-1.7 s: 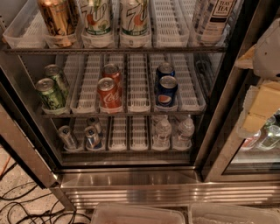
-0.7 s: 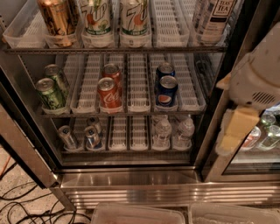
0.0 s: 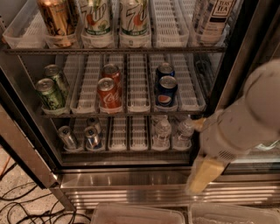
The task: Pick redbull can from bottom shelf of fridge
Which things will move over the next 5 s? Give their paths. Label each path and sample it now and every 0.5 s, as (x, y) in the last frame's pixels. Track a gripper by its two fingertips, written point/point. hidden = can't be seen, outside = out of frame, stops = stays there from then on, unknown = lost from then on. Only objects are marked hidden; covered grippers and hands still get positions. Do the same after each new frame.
robot gripper: (191, 124)/(190, 193) (181, 140)/(176, 207) (174, 146)/(162, 208) (170, 147)/(148, 201) (171, 145)/(137, 189) (169, 146)/(134, 191) (166, 150)/(128, 194) (134, 155)/(97, 208) (112, 149)/(77, 203) (120, 145)/(79, 179) (122, 144)/(79, 171)

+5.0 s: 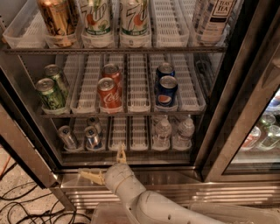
robot gripper: (122, 144)/(79, 171) (114, 144)/(70, 169) (105, 148)/(59, 173) (97, 152)/(50, 176) (94, 147)/(52, 171) (91, 147)/(54, 167) (87, 148)/(57, 164) (84, 147)/(59, 161) (82, 144)/(57, 158) (79, 138)/(54, 152) (77, 134)/(52, 149)

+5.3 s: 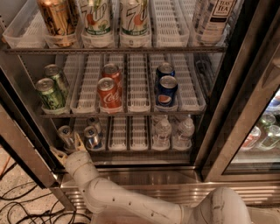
silver Red Bull can: (68, 137) (68, 137) (68, 137) (68, 137) (68, 137) (67, 136) (67, 136) (65, 136) (63, 135) (67, 141) (71, 148)
robot gripper: (76, 133)/(51, 147) (75, 133)/(55, 144) (76, 132)/(55, 143) (77, 130)/(54, 141) (76, 127)/(53, 138) (74, 126)/(54, 135) (72, 125)/(56, 133) (70, 124)/(54, 134) (67, 122)/(51, 133) (71, 129)/(54, 142) (74, 137)/(58, 151)

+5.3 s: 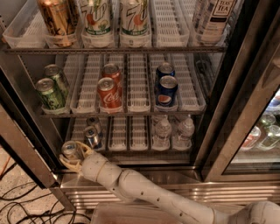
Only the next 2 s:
silver Red Bull can: (74, 153) (79, 160) (86, 162) (92, 158) (96, 151)
robot gripper: (77, 142)/(60, 156) (82, 150)/(66, 167) (89, 152)/(73, 172) (96, 148)/(80, 167) (101, 142)/(84, 161)

